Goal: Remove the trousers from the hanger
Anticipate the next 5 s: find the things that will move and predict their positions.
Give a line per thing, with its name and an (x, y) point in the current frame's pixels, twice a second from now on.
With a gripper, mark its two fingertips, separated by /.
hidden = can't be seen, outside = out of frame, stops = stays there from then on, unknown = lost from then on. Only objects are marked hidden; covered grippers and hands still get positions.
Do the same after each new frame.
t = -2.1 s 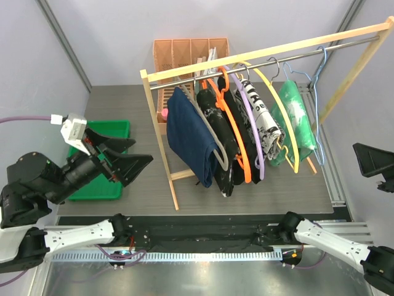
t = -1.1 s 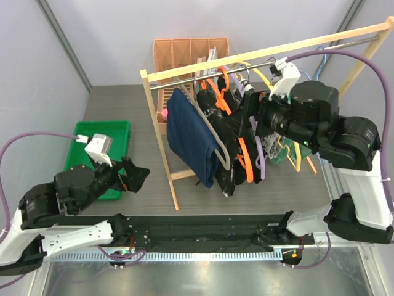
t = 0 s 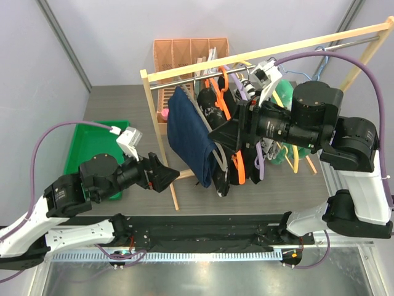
blue jeans: (191, 136) (191, 136) (184, 135) (184, 132) (187, 128) (185, 122) (185, 118) (187, 121) (193, 140) (204, 166) (206, 161)
grey hanger: (202, 122) (202, 122) (196, 121) (196, 119) (199, 115) (198, 109) (198, 105) (201, 109) (209, 130) (218, 149) (221, 145)
orange hanger: (226, 121) (229, 121) (230, 120) (235, 117) (238, 115) (238, 113) (238, 111) (237, 111) (232, 111) (230, 109) (228, 109)
black trousers with white speckles: (215, 140) (217, 140) (217, 141) (220, 140) (227, 139) (227, 138) (227, 137) (228, 137) (225, 138) (222, 136) (221, 133)
robot's left gripper: (161, 164)/(180, 172) (164, 166)/(182, 174) (172, 144)/(186, 145) (183, 120)/(195, 118) (199, 110)/(208, 107) (203, 106)/(208, 105) (202, 104)/(207, 104) (205, 107)/(210, 107) (208, 125)/(217, 129) (200, 159)/(203, 168) (196, 175)/(205, 184)
robot's right gripper: (210, 135)/(224, 125) (203, 136)/(213, 131) (201, 133)/(205, 132) (206, 131)/(208, 130) (213, 129)/(214, 129) (212, 127)/(214, 126) (212, 124)/(214, 122) (216, 126)/(218, 124) (219, 145)/(221, 143) (239, 158)/(241, 157) (236, 155)/(238, 155)

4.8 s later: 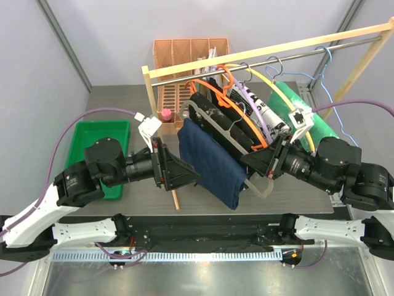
blue jeans: (212, 162) (200, 159) (198, 156) (196, 153) (194, 149) (192, 147) (191, 145) (190, 145) (190, 144) (190, 142) (187, 141)
grey hanger: (226, 147) (215, 143) (214, 140) (212, 138) (210, 136) (209, 135) (208, 133) (206, 133) stops
black trousers with white speckles: (223, 135) (219, 131) (219, 130) (219, 129) stops
robot's left gripper: (194, 169)/(200, 176) (210, 189)/(224, 205) (203, 174)/(217, 184) (210, 172)/(226, 179) (195, 161)/(207, 165) (189, 162)/(210, 169) (189, 156)/(207, 161) (188, 155)/(199, 158) (183, 153)/(202, 157) (190, 149)/(200, 151) (196, 149)/(197, 149)
robot's right gripper: (241, 157)/(243, 156) (228, 150)/(230, 150) (226, 148)/(227, 148) (224, 145)/(226, 146) (221, 144)/(222, 145) (218, 143)/(220, 144) (217, 142)/(218, 142) stops

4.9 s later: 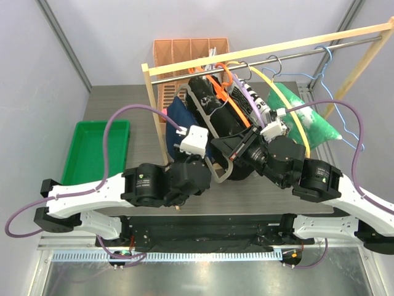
blue jeans: (187, 140) (187, 147) (189, 151) (197, 151) (201, 150) (180, 144) (109, 152) (110, 158) (122, 163) (127, 149) (138, 148)
grey hanger: (205, 131) (201, 134) (200, 135) (202, 130) (206, 126) (210, 127) (211, 137) (214, 150) (217, 165) stops
orange hanger: (227, 104) (224, 105) (223, 106) (225, 108) (227, 109) (227, 108) (226, 109) (227, 110) stops
black trousers with white speckles: (219, 126) (215, 129) (214, 130) (216, 132) (219, 133) (220, 134) (219, 134) stops
robot's left gripper: (197, 149)/(197, 149) (193, 150)/(194, 151) (190, 149)/(190, 149) (196, 144)/(196, 144) (191, 139)/(191, 139) (152, 127)/(152, 128) (73, 124)/(73, 124) (104, 141)/(104, 141) (119, 146)/(119, 146) (132, 132)/(132, 132) (133, 124)/(133, 124)
robot's right gripper: (214, 141)/(215, 142) (213, 144)/(214, 145) (214, 147)/(215, 148) (217, 143)/(219, 143) (223, 137)/(224, 136) (223, 141)/(225, 140) (231, 152)/(233, 151) (234, 164)/(235, 163) (238, 176)/(238, 174) (234, 177)/(235, 176) (239, 175)/(240, 174)

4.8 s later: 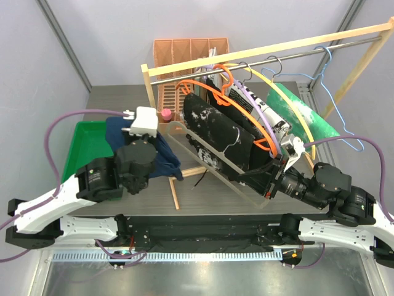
blue jeans: (142, 150) (129, 144) (112, 136) (93, 145) (94, 170) (101, 162) (100, 158) stops
grey hanger: (219, 163) (219, 167) (220, 170) (223, 171) (226, 173) (225, 174) (223, 172) (222, 170) (218, 161) (212, 149) (213, 140)
orange hanger: (230, 111) (230, 111) (230, 112) (230, 112) (230, 112) (230, 112) (230, 112) (230, 112) (228, 110) (222, 106) (218, 101)
robot's left gripper: (143, 126)/(144, 126) (116, 124)/(117, 124) (98, 104)/(98, 104) (67, 124)/(68, 124) (89, 144)/(89, 144) (88, 142)/(88, 142) (87, 140)/(97, 135) (80, 145)/(97, 129) (108, 142)/(121, 130) (125, 137)/(135, 130) (129, 131)/(137, 126)
robot's right gripper: (238, 175)/(239, 174) (240, 177)/(241, 176) (238, 182)/(239, 181) (245, 182)/(246, 181) (248, 185)/(249, 184) (250, 186)/(250, 184) (244, 184)/(244, 183) (240, 180)/(241, 179) (254, 174)/(255, 172) (229, 160)/(231, 158) (237, 151)/(239, 150)

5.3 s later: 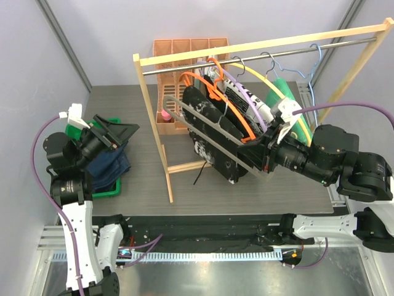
grey hanger: (215, 136) (197, 118) (185, 108) (178, 102) (183, 100) (186, 102) (189, 107) (187, 107) (191, 106) (191, 108) (190, 110)
black trousers with white speckles: (214, 133) (212, 133) (211, 133) (210, 133) (210, 133) (210, 133) (210, 133) (211, 133) (209, 132) (205, 130) (200, 126)
robot's left gripper: (130, 130)/(137, 124) (130, 128)/(136, 122) (130, 126)/(136, 121) (131, 126)/(137, 121) (131, 122)/(137, 118) (151, 124)/(155, 131) (176, 157)/(167, 177) (177, 160)/(167, 181) (180, 158)/(172, 177) (173, 160)/(166, 181) (175, 156)/(169, 175)
robot's right gripper: (237, 147)/(238, 146) (211, 130)/(213, 128) (202, 120)/(204, 118) (196, 114)/(198, 113) (197, 110)/(198, 108) (200, 122)/(208, 117) (219, 131)/(231, 125) (228, 116)/(245, 112) (223, 111)/(233, 108) (210, 103)/(218, 101) (215, 99)/(217, 99)

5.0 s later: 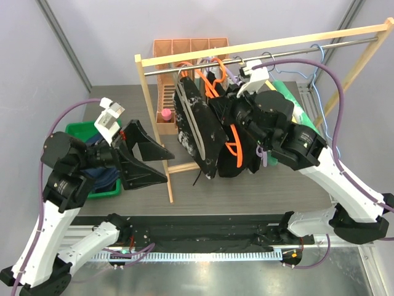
orange hanger: (218, 107) (215, 99) (206, 90) (203, 82) (198, 80) (191, 79) (201, 86) (238, 105) (245, 132) (251, 154) (252, 159)
black trousers with white speckles: (199, 126) (198, 116) (190, 109) (191, 108) (186, 107) (179, 108) (190, 120) (225, 138) (238, 166) (234, 192) (235, 191)
robot's left gripper: (175, 156)/(169, 175) (179, 147)/(177, 162) (183, 136)/(186, 149) (186, 133)/(190, 146) (185, 132)/(190, 145) (185, 131)/(189, 144) (183, 132)/(188, 145) (175, 139)/(175, 148) (180, 136)/(179, 136) (224, 136)/(226, 145) (252, 187)/(280, 216)
robot's right gripper: (215, 99)/(217, 99) (214, 98)/(217, 97) (209, 94)/(211, 93) (205, 90)/(208, 88) (202, 89)/(205, 87) (195, 90)/(198, 88) (206, 95)/(208, 94) (235, 99)/(237, 98) (241, 128)/(243, 128) (241, 148)/(243, 148) (249, 154)/(251, 154)

